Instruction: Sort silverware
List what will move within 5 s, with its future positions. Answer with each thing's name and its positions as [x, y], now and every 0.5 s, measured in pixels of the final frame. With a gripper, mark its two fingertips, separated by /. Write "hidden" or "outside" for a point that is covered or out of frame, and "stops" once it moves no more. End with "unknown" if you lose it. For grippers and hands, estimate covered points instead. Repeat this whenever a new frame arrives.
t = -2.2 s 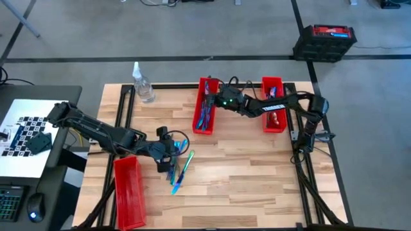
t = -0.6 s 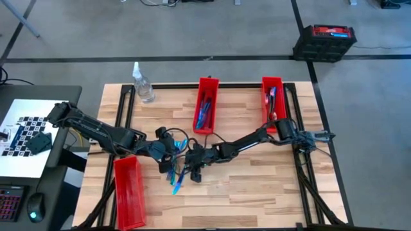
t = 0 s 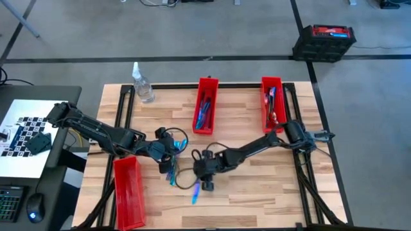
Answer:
iridescent knife: [198, 181] [237, 182] [241, 175] [240, 177] [241, 168] [238, 173] stops
left gripper: [171, 160]/[177, 159] [179, 169]/[187, 169] [220, 185]/[230, 185] [229, 189]/[239, 189] [231, 183]/[236, 184] [229, 186]/[233, 187] [227, 187]/[232, 187] [228, 179]/[233, 179] [227, 175]/[233, 176] stops
right gripper: [198, 173]/[202, 174] [236, 178]/[240, 178] [246, 172]/[250, 179] [244, 172]/[248, 178] [250, 179]/[253, 185] [243, 172]/[246, 176] [242, 169]/[244, 172] [247, 174]/[249, 177] [249, 178]/[250, 182] [247, 181]/[249, 184] [245, 183]/[247, 185]

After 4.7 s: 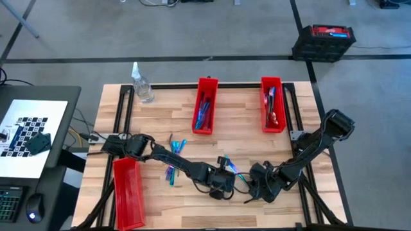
left gripper: [225, 178]/[232, 180] [229, 173]/[236, 176] [231, 170]/[237, 173] [232, 167]/[238, 169] [232, 165]/[237, 165] stops
right gripper: [247, 182]/[249, 185] [243, 183]/[246, 185] [242, 183]/[245, 185] [245, 177]/[247, 182] [240, 170]/[242, 175] [236, 164]/[239, 170] stops

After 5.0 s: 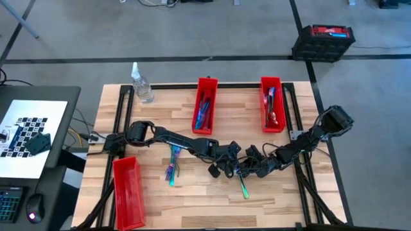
iridescent knife: [240, 176] [240, 176] [241, 176] [240, 175] [240, 175] [234, 168] [217, 146] [206, 123] [205, 112] stops
left gripper: [234, 164]/[238, 163] [234, 164]/[238, 163] [234, 164]/[238, 163] [234, 164]/[238, 163] [234, 165]/[238, 164] [231, 164]/[235, 163] [216, 148]/[220, 147] [204, 127]/[208, 126] [202, 117]/[206, 116] [198, 124]/[204, 124] [190, 140]/[198, 141]

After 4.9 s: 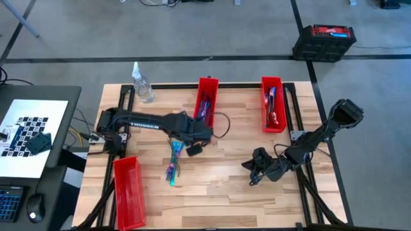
iridescent fork: [174, 164] [174, 164] [174, 164] [174, 162] [174, 157] [176, 146] [165, 155] [148, 178] [137, 193] [133, 197] [133, 192]
left gripper: [193, 137]/[200, 138] [178, 153]/[186, 154] [171, 159]/[180, 160] [172, 158]/[178, 159] [172, 158]/[176, 159] [172, 155]/[176, 155] [161, 166]/[164, 167] [145, 186]/[148, 187] [135, 201]/[138, 201] [131, 202]/[134, 202] [132, 194]/[135, 194]
right gripper: [241, 164]/[242, 166] [240, 160]/[241, 162] [239, 155]/[239, 156] [241, 151]/[241, 153] [242, 151]/[243, 153] stops

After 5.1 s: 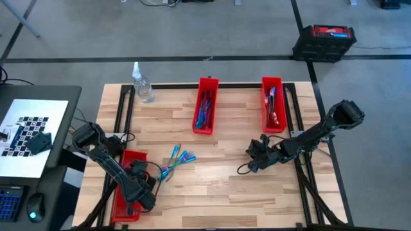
red plastic bin: [129, 185] [131, 182] [132, 182] [132, 182] [132, 182] [132, 182] [144, 172] [149, 153] [152, 140] [155, 130] [155, 130]
iridescent fork: [133, 191] [135, 190] [137, 190] [137, 190] [137, 190] [137, 190] [152, 180] [156, 160] [159, 147] [162, 136] [162, 136]
iridescent fork: [177, 164] [177, 164] [177, 164] [177, 164] [177, 164] [177, 164] [181, 161] [183, 158] stops
left gripper: [132, 192]/[135, 192] [134, 185]/[139, 186] [135, 175]/[143, 177] [138, 161]/[145, 162] [143, 156]/[148, 158] [148, 150]/[152, 153] [153, 141]/[156, 144] [156, 124]/[159, 126] [156, 112]/[159, 115] [156, 101]/[159, 106] [159, 114]/[164, 116]

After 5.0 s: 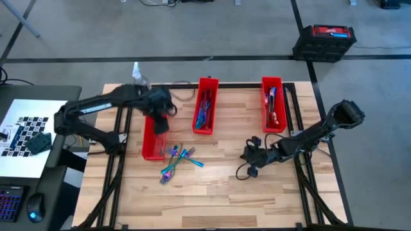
left gripper: [159, 114]/[164, 116] [157, 172]/[164, 171] [151, 183]/[156, 179] [144, 188]/[150, 184] [144, 188]/[150, 184] [144, 188]/[150, 184] [147, 185]/[153, 180] [156, 177]/[162, 172] [162, 175]/[167, 170] [166, 173]/[172, 169] [171, 172]/[176, 168]
right gripper: [240, 156]/[240, 158] [221, 160]/[222, 162] [190, 160]/[193, 166] [183, 155]/[186, 160] [183, 156]/[186, 159] [182, 156]/[186, 159] [184, 156]/[188, 159] [188, 156]/[193, 160] [188, 157]/[193, 161] stops

